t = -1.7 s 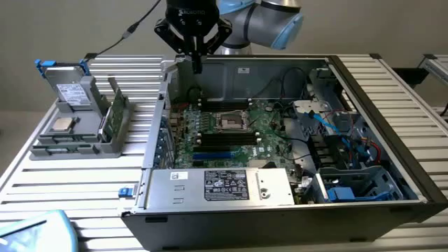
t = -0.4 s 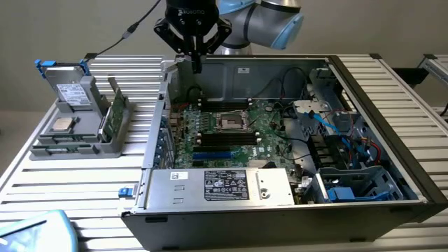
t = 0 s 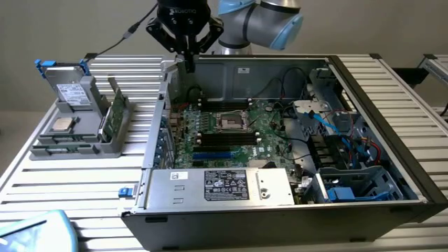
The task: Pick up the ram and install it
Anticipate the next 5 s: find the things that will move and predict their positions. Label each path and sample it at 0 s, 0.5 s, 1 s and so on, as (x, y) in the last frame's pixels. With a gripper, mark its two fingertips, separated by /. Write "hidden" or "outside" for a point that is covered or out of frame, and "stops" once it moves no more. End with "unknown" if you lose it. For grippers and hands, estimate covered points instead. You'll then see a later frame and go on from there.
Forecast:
gripper: (192, 69)/(192, 69) (181, 68)/(181, 68) (170, 67)/(169, 67) (158, 66)/(158, 66) (146, 66)/(146, 65) (134, 65)/(134, 65) (123, 65)/(122, 65) (111, 64)/(110, 64) (99, 64)/(99, 64) (87, 64)/(87, 64) (75, 64)/(75, 64)

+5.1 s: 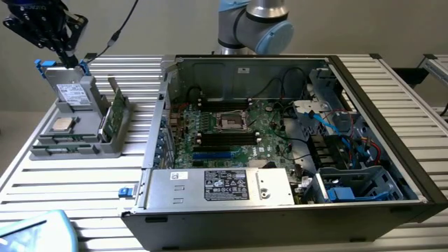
gripper: (73, 64)/(73, 64) (61, 64)/(61, 64) (49, 64)/(48, 64) (41, 64)/(41, 64) (41, 64)/(41, 64) (41, 64)/(41, 64) (41, 64)/(41, 64) (40, 64)/(40, 64) (39, 64)/(39, 64) (38, 65)/(38, 65) (36, 66)/(36, 66)

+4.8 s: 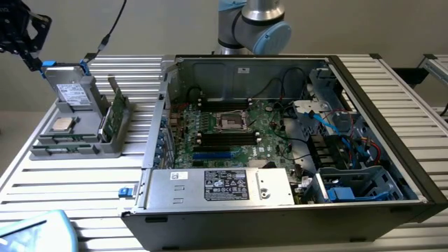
gripper: (37, 66)/(37, 66) (35, 67)/(35, 67) (33, 68)/(32, 68) (32, 69)/(31, 69) (31, 69)/(30, 69) (31, 70)/(30, 70) (30, 71)/(30, 71) (30, 71)/(30, 72) (30, 72)/(29, 72) stops

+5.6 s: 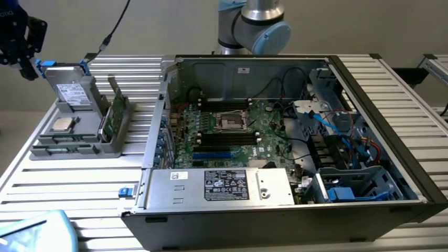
gripper: (32, 76)/(32, 76) (33, 77)/(33, 77) (34, 79)/(34, 79) (35, 80)/(35, 80) (36, 81)/(36, 81) (37, 82)/(37, 82) (38, 83)/(38, 83) stops

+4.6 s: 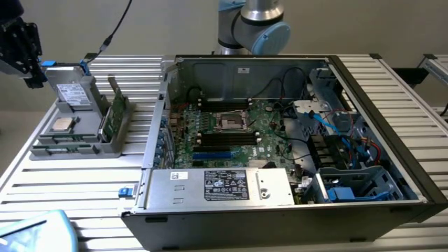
gripper: (40, 82)/(38, 84) (40, 81)/(37, 85) (41, 80)/(36, 86) (42, 80)/(36, 89) (42, 84)/(36, 93) (42, 88)/(36, 97) (42, 94)/(37, 103) (44, 98)/(38, 108) (46, 103)/(40, 112) (47, 107)/(41, 117) (48, 111)/(43, 121)

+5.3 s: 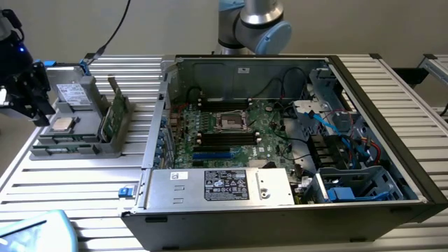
gripper: (49, 114)/(44, 124) (51, 117)/(46, 128) (53, 119)/(48, 129) (55, 122)/(50, 132) (55, 124)/(51, 134) (55, 125)/(50, 136) (57, 129)/(52, 140) (59, 131)/(55, 142) stops

